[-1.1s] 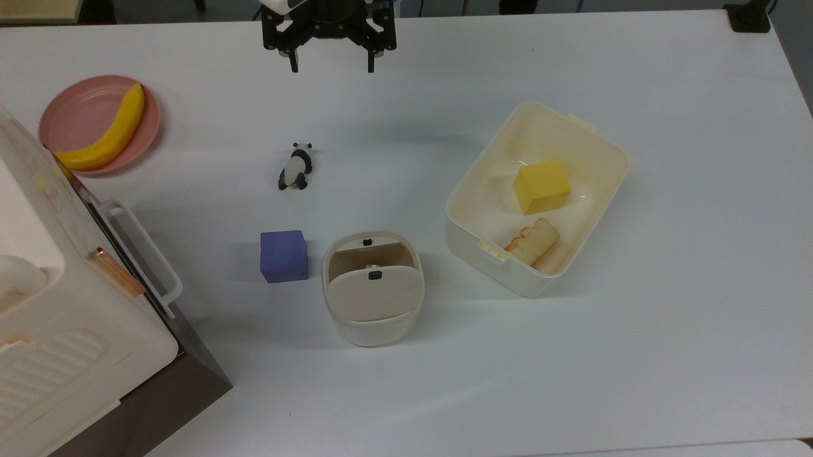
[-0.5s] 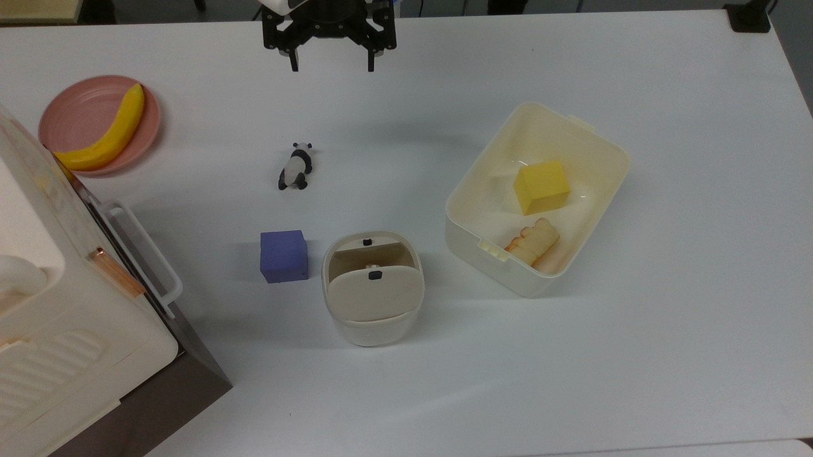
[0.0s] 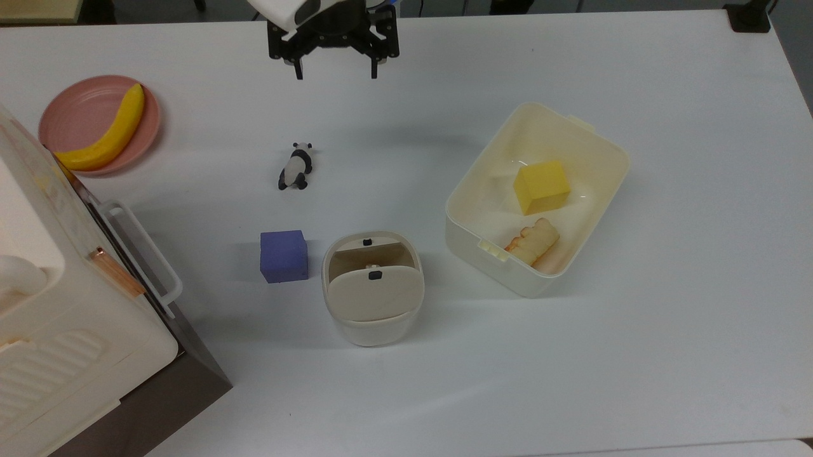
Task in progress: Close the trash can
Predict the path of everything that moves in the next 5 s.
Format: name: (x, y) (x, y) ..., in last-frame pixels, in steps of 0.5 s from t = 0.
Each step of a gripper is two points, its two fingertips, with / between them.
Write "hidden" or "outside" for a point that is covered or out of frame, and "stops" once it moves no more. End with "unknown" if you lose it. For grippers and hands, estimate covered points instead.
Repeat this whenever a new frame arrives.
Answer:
gripper: (305, 76)/(372, 75) (299, 94)/(364, 93) (272, 104)/(333, 107) (277, 148)/(331, 158) (278, 179)/(325, 187) (318, 207)/(341, 209) (354, 253)/(355, 253) (367, 317)/(368, 317) (373, 299)/(374, 299) (382, 288)/(383, 288) (380, 274)/(382, 274)

